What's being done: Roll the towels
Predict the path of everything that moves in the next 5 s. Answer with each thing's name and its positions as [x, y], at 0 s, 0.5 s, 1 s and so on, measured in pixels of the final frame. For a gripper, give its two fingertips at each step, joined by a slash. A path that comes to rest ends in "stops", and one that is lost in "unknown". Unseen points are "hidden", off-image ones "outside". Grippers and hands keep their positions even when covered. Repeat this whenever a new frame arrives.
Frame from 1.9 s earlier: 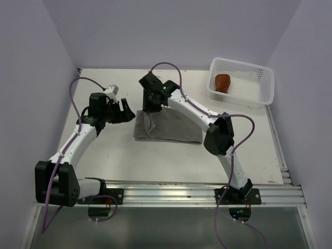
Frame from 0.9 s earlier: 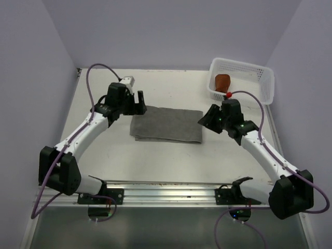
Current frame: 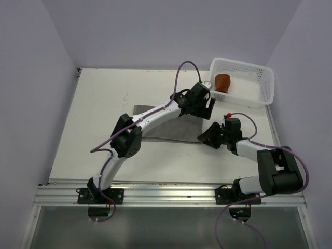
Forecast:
grey towel: [167, 124] [167, 124] [167, 123] [167, 124] [161, 132] [154, 146] [156, 146] [157, 146] [158, 146] [157, 146] [154, 146]
robot's left gripper: [196, 112]/[210, 116] [198, 117]/[209, 120] [198, 118]/[204, 120] [199, 120]/[199, 120] [190, 127]/[191, 127] [184, 130]/[185, 130] [190, 127]/[190, 127] [192, 126]/[192, 126] [189, 127]/[190, 127] [189, 126]/[189, 126] [184, 127]/[185, 127]
robot's right gripper: [198, 137]/[203, 141] [199, 140]/[201, 141] [197, 142]/[197, 142] [198, 142]/[199, 142] [193, 151]/[193, 152] [192, 154]/[193, 155] [199, 150]/[199, 150] [201, 151]/[201, 151] [198, 152]/[199, 152] [198, 151]/[199, 151] [192, 152]/[193, 152]

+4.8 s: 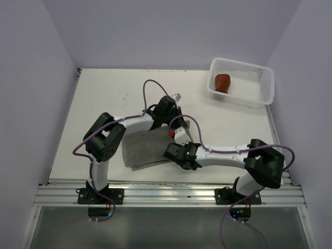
grey towel: [156, 146] [152, 147] [151, 148] [152, 149] [151, 149] [150, 149] [149, 148] [151, 150] [153, 151] [154, 151] [149, 153]
robot's left gripper: [186, 126]/[186, 126] [182, 128]/[182, 128] [180, 130]/[181, 130] [180, 130]/[181, 130] [180, 130]/[180, 130] [179, 130]/[179, 130] [179, 130]/[179, 130] [179, 130]/[180, 130] [182, 122]/[185, 122] stops
robot's right gripper: [194, 151]/[194, 151] [191, 153]/[192, 152] [184, 153]/[191, 149] [191, 148]/[195, 148] [188, 150]/[192, 151] [182, 149]/[188, 151] [182, 152]/[184, 152] [187, 150]/[187, 150] [191, 150]/[191, 150] [190, 150]/[190, 150] [182, 151]/[182, 151]

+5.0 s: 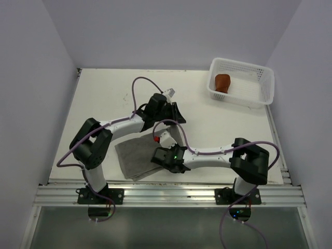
robot's left gripper: [182, 122]/[185, 121] [177, 130]/[180, 130] [172, 135]/[175, 134] [170, 136]/[172, 136] stops
robot's right gripper: [182, 151]/[182, 151] [179, 152]/[179, 152] [177, 153]/[177, 153] [176, 155]/[178, 153] [171, 153]/[177, 150] [177, 150]/[185, 149] [174, 158]/[182, 156] [171, 153]/[183, 151] [175, 151]/[184, 151] [172, 152]/[178, 152] [175, 151]/[175, 151]

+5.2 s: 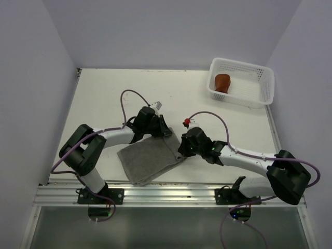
grey towel: [151, 157] [154, 157] [155, 157] [154, 158] [153, 160] [151, 161] [151, 161] [153, 161] [160, 156] [159, 156] [156, 157]
robot's left gripper: [170, 133]/[171, 132] [171, 128]/[173, 128] [172, 126]/[174, 126] [171, 138]/[172, 137] [170, 140]/[171, 140] [168, 141]/[169, 141] [168, 141]/[169, 141] [168, 140]/[169, 140] [171, 129]/[174, 129] [175, 129]/[178, 129] [175, 138]/[177, 138]
robot's right gripper: [179, 150]/[180, 150] [182, 151]/[183, 151] [181, 150]/[181, 150] [176, 153]/[177, 153] [171, 154]/[176, 150] [178, 148]/[188, 146] [172, 157]/[182, 155] [174, 155]/[176, 155] [184, 151]/[186, 150] [181, 151]/[184, 150] [178, 153]/[181, 152]

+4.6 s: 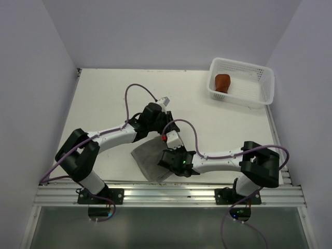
grey towel: [159, 156] [156, 158] [156, 159] [155, 159] [154, 160] [153, 160] [155, 162] [159, 161] [165, 155] [166, 155] [162, 157]
robot's left gripper: [176, 130]/[179, 130] [174, 139]/[177, 139] [172, 141]/[175, 141] [172, 142]/[174, 141] [170, 142]/[172, 142] [169, 143]/[171, 142] [169, 142]/[171, 142] [172, 137]/[174, 136] [173, 132]/[176, 132] stops
robot's right gripper: [180, 152]/[183, 150] [178, 153]/[180, 152] [172, 156]/[182, 151] [181, 152]/[190, 152] [173, 157]/[179, 158] [174, 158]/[174, 158] [178, 155]/[179, 155] [183, 154]/[184, 154] [190, 148]/[190, 148] [188, 149]/[188, 149] [176, 154]/[176, 154]

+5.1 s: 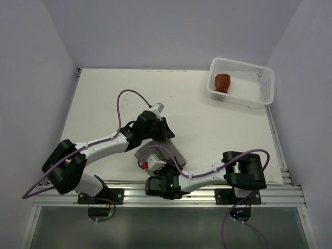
grey towel: [161, 158] [160, 160] [159, 160] [159, 160] [158, 160] [158, 161] [159, 157] [158, 158] [157, 161] [155, 164] [155, 165]
robot's left gripper: [171, 135]/[174, 135] [166, 143]/[168, 143] [164, 144]/[166, 144] [163, 144]/[166, 144] [163, 145]/[165, 145] [161, 138]/[165, 138] [160, 134]/[165, 133] [161, 133]/[166, 133] [158, 145]/[162, 145] [156, 148]/[159, 147] [155, 148]/[159, 148]
robot's right gripper: [173, 157]/[173, 157] [171, 160]/[171, 160] [168, 159]/[175, 154] [169, 156]/[184, 150] [165, 161]/[176, 157] [167, 160]/[173, 157] [170, 157]/[177, 153] [164, 161]/[171, 156] [161, 167]/[169, 159] [153, 173]/[167, 160] [156, 167]/[169, 158]

